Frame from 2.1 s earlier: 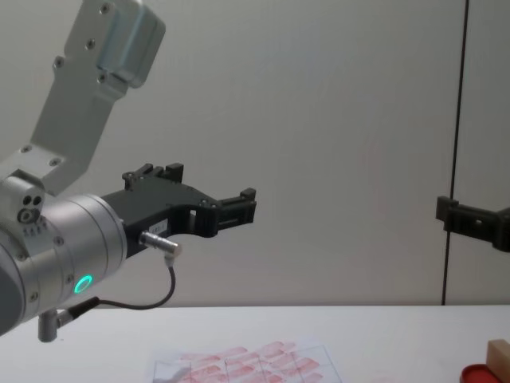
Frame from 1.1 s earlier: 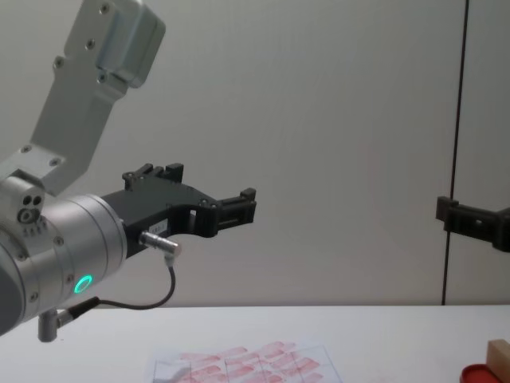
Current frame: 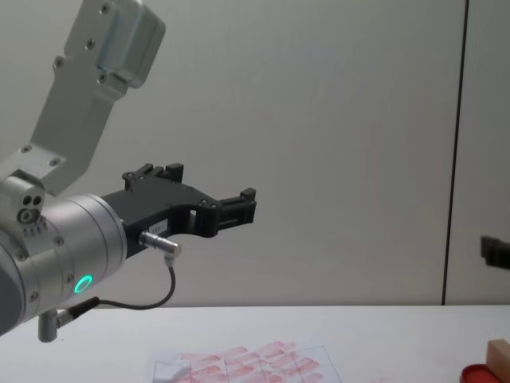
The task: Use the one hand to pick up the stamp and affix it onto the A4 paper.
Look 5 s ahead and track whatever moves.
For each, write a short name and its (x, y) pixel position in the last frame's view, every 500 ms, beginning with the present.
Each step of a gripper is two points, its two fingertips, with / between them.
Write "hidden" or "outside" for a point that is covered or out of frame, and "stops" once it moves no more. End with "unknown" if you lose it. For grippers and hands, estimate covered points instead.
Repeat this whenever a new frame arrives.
wooden stamp: (502, 361) (502, 361) (502, 361) (502, 361) (502, 361) (496, 352) (488, 349) (490, 357) (492, 364) (494, 370) (491, 368)
right gripper: (486, 247)/(508, 226) (495, 295)/(508, 270) (488, 331)/(508, 304) (490, 351)/(508, 328) (500, 358)/(508, 349) (494, 347)/(508, 340) (485, 343)/(504, 336) (488, 351)/(506, 344) (490, 359)/(508, 352) (492, 367)/(508, 361) (489, 366)/(507, 360)

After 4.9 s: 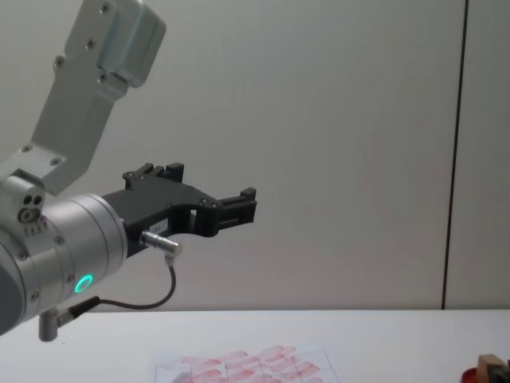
wooden stamp: (494, 374) (478, 343) (462, 311) (438, 295) (386, 340) (345, 377) hidden hidden hidden hidden (367, 342)
A4 paper with red marks: (247, 374) (247, 373) (247, 372) (247, 371) (247, 371) (247, 371) (246, 372) (240, 376) (232, 374) (225, 372) (220, 371)
right gripper: (492, 373)/(508, 366) (477, 340)/(495, 333) (461, 306)/(480, 300) (438, 290)/(457, 283) (386, 338)/(406, 330) (339, 379)/(360, 371) (321, 381)/(342, 381) (316, 381)/(337, 380) (323, 368)/(343, 364) (329, 356)/(349, 349) (364, 339)/(384, 330)

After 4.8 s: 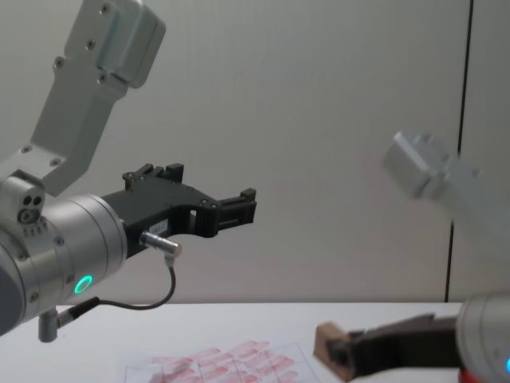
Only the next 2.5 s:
wooden stamp: (335, 351) (414, 328) (483, 316) (502, 341) (492, 357) (492, 361)
right gripper: (333, 349)/(353, 339) (411, 324)/(431, 316) (480, 311)/(497, 304) (502, 339)/(508, 332) (485, 350)/(508, 341) (461, 332)/(508, 315)

